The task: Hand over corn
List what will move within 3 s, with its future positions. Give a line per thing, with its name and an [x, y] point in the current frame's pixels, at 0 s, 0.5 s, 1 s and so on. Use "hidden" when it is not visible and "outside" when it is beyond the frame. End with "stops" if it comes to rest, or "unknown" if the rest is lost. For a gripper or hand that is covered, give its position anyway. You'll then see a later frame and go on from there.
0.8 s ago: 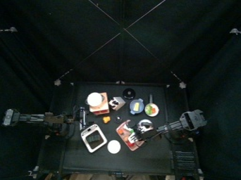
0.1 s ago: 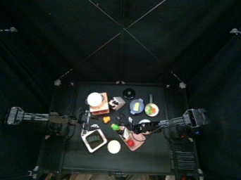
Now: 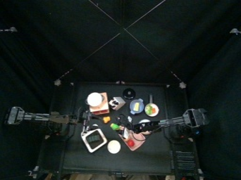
toy corn with green husk: [116, 127] [114, 127] [111, 130] stops
robot's left gripper: [98, 124] [100, 126] [101, 130] [105, 131] stops
robot's right gripper: [118, 128] [116, 128] [114, 130] stops

